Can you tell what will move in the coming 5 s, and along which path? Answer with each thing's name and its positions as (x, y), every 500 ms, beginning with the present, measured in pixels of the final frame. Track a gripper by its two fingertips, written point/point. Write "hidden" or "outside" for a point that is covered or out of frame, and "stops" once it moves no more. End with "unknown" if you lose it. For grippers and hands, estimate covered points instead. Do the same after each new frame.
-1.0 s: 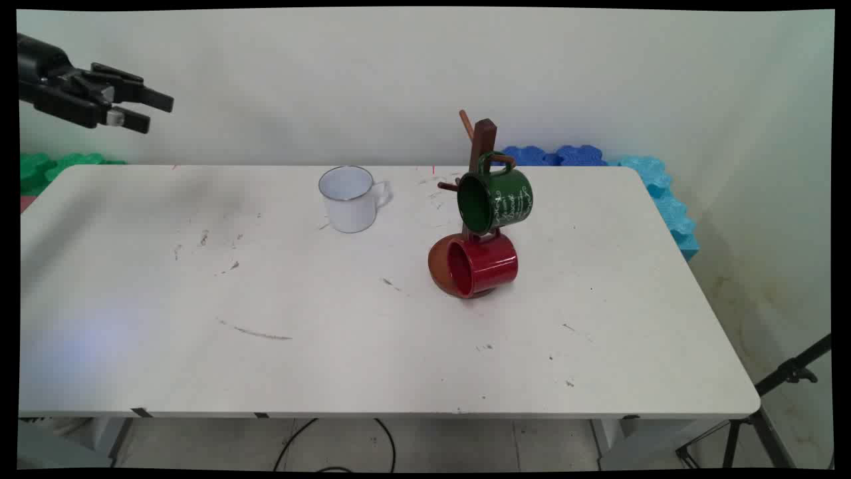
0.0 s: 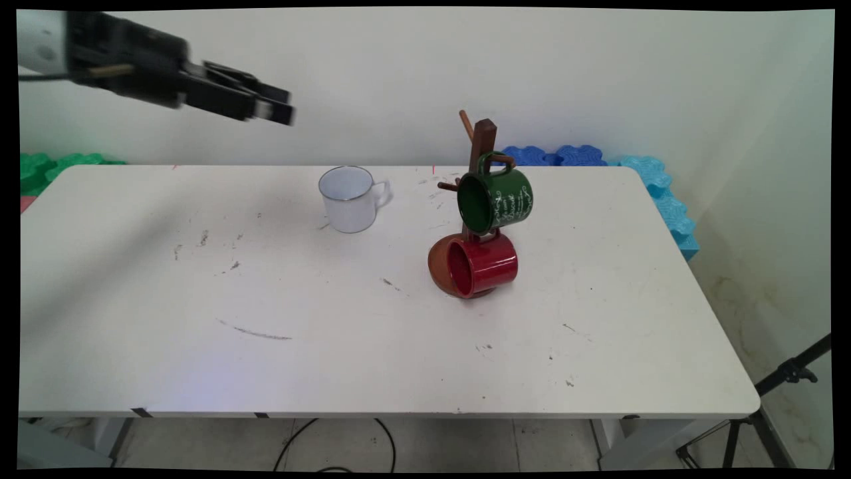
green patterned mug: (496, 198) (496, 198) (496, 198) (496, 198) (498, 198) (513, 198) (520, 199) (522, 201) (528, 197) (524, 193) (490, 181)
black robot gripper: (291, 116)/(289, 98) (386, 142)/(367, 132) (472, 181)/(449, 170) (512, 203)/(484, 191) (547, 222)/(514, 209) (553, 221)/(521, 207) (555, 224)/(529, 212) (558, 226)/(542, 217) (567, 220)/(551, 213) (560, 218)/(545, 212) (515, 210)/(505, 204)

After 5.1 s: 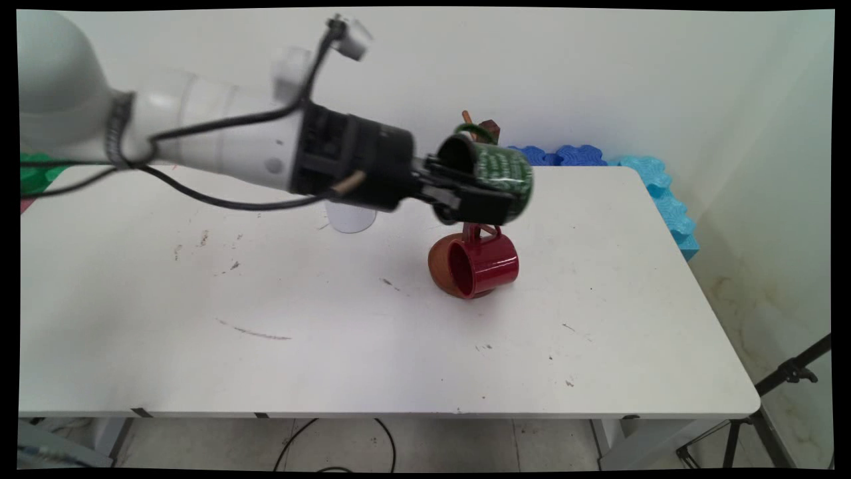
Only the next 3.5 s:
green patterned mug: (484, 180) (404, 168) (348, 186) (309, 206) (304, 224) (313, 235) (321, 242) (329, 247)
black robot gripper: (508, 209)/(499, 202) (414, 200)/(414, 194) (345, 224)/(348, 216) (304, 247)/(308, 238) (301, 263)/(304, 252) (311, 271)/(313, 261) (321, 276)/(322, 265) (330, 277)/(330, 267)

